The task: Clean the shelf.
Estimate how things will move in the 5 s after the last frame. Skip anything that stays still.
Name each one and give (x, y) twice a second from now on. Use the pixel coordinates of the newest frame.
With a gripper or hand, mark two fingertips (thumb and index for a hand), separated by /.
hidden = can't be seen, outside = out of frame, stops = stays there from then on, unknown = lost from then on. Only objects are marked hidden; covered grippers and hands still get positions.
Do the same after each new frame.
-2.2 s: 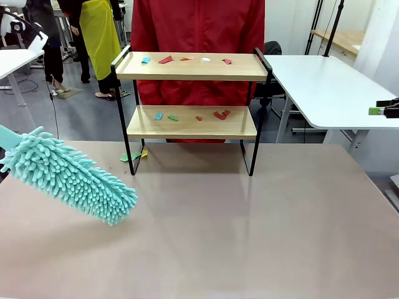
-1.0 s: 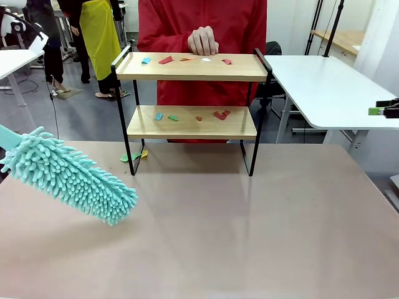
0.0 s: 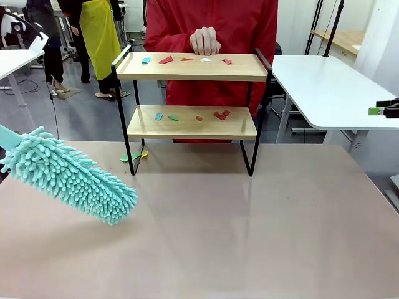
turquoise microfiber duster: (61, 173) (77, 163) hidden hidden hidden (252, 4) (257, 17) (257, 33) (251, 46) (241, 52) (217, 52)
white paper scrap: (206, 60) (206, 60) (206, 60) (206, 60) (206, 60) (206, 60) (206, 60) (206, 60) (206, 60) (201, 60) (189, 59)
red paper scrap: (227, 62) (227, 62) (227, 62) (227, 62) (227, 62) (227, 62) (227, 62) (227, 62) (227, 62) (218, 61) (197, 60)
hand on the left: (219, 52)/(214, 54) (218, 52)/(213, 54) (205, 76)/(200, 78) (193, 99)/(188, 102) outside outside outside outside outside outside outside
robot's left gripper: outside outside (23, 77)/(28, 76) outside outside outside/(228, 1) (246, 12)/(239, 13) (269, 45)/(262, 46) (267, 63)/(261, 64) (263, 72)/(258, 74) (238, 73)/(232, 74)

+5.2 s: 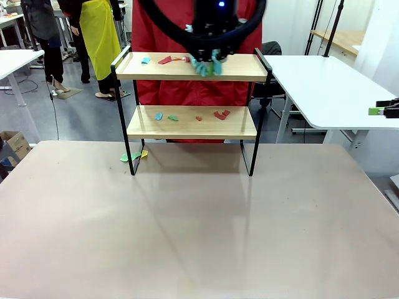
turquoise microfiber duster: (208, 52) (179, 54) (152, 54) (133, 47) (114, 41) (101, 35) (113, 32) (126, 28) (141, 26) (159, 48) (144, 131)
blue paper scrap: (146, 60) (134, 61) (125, 68) (121, 99) (117, 131) (114, 156) stops
long red paper scrap: (165, 60) hidden hidden hidden hidden (121, 148) stops
orange paper scrap: (176, 59) hidden hidden hidden hidden (118, 154) stops
white paper scrap: (185, 59) hidden hidden hidden hidden (142, 121) (142, 121) (142, 121) (142, 121) (142, 121) hidden
red paper scrap: (188, 60) hidden hidden hidden hidden (115, 168) stops
robot's left gripper: (219, 72)/(213, 73) (179, 74)/(173, 74) (153, 79)/(147, 79) (120, 72)/(114, 72) (100, 58)/(93, 58) (103, 57)/(96, 57) (108, 42)/(101, 42) (85, 37)/(80, 36) (73, 41)/(70, 40) (65, 50)/(65, 46) (59, 114)/(61, 111)

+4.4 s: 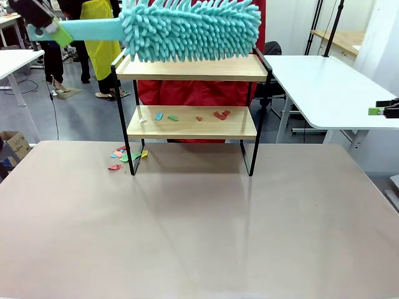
turquoise microfiber duster: (161, 30) (152, 119) (116, 168) (87, 163) (89, 166) (89, 166) (89, 166) (89, 166) (89, 166) (92, 165) (120, 155)
hand on the right: outside outside outside outside outside (206, 102)/(209, 107) (186, 94)/(188, 103) (185, 98)/(188, 108) (185, 98)/(188, 108) (185, 98)/(188, 108) (196, 97)/(199, 105)
robot's left gripper: (68, 44)/(67, 41) (60, 100)/(62, 96) (29, 134)/(32, 131) outside outside outside outside outside outside outside (30, 137)/(32, 134)

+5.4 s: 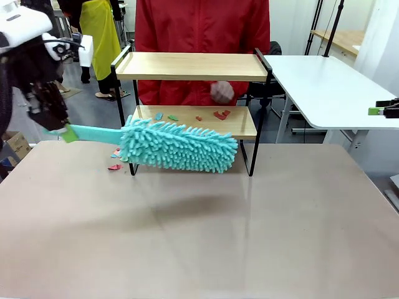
turquoise microfiber duster: (155, 144) (177, 123) (206, 120) (220, 115) (230, 110) (238, 109) (236, 100) (241, 108) (241, 120) (241, 123) (223, 124)
robot's left gripper: (74, 140)/(74, 137) (112, 137)/(109, 134) (157, 140)/(154, 138) (194, 131)/(189, 130) (203, 130)/(198, 130) (230, 128)/(224, 128) (238, 120)/(232, 120) (247, 132)/(242, 132) (246, 150)/(241, 150) (247, 156)/(242, 156) (242, 156)/(237, 157)

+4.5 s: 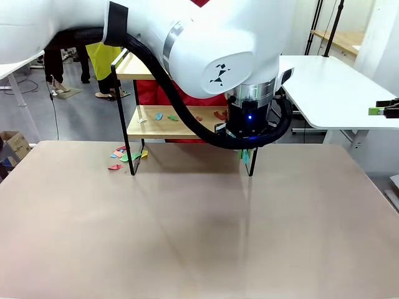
turquoise microfiber duster: (241, 123) (223, 124) (206, 124) (184, 125) (161, 125) (148, 122) (136, 120) (131, 116) (140, 109) (160, 108) (167, 114)
white paper scrap: (142, 121) (142, 121) (142, 121) (142, 121) hidden hidden hidden (120, 169) stops
blue paper scrap: (159, 116) (159, 116) (159, 116) (159, 116) hidden hidden hidden (93, 167) stops
green paper scrap: (173, 118) hidden hidden hidden hidden hidden hidden (123, 163) stops
tiny red paper scrap: (199, 118) hidden hidden hidden hidden hidden hidden (125, 157) stops
bent red paper scrap: (221, 115) hidden hidden hidden hidden hidden hidden (144, 161) stops
robot's left gripper: (247, 156)/(242, 156) (242, 156)/(237, 157) (217, 161)/(212, 162) (186, 162)/(181, 162) (153, 163)/(148, 162) (128, 165)/(122, 164) (109, 158)/(103, 157) (111, 149)/(105, 148) (130, 141)/(125, 140) (137, 139)/(132, 137) (116, 137)/(112, 135)

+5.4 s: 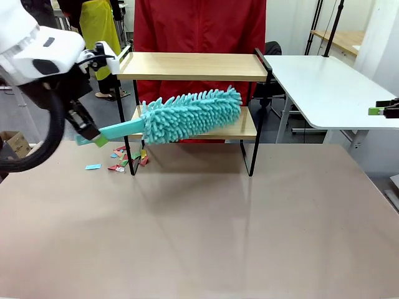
turquoise microfiber duster: (173, 118) (134, 139) (92, 164) (89, 176) (89, 178) (89, 177) (89, 177) (114, 166) (154, 153) (184, 148) (190, 147)
robot's left gripper: (103, 143)/(102, 139) (50, 142)/(50, 139) outside outside outside outside outside (20, 152)/(22, 149) (69, 157)/(70, 154) (98, 165)/(99, 161) (97, 166)/(99, 162)
robot's right gripper: (376, 105)/(369, 111) (376, 105)/(369, 111) (376, 105)/(369, 111) (376, 105)/(369, 111) (376, 105)/(369, 111) (376, 105)/(369, 111) (376, 105)/(369, 111) (374, 87)/(374, 89) (359, 83)/(372, 78) (322, 96)/(336, 97) (327, 97)/(341, 98)

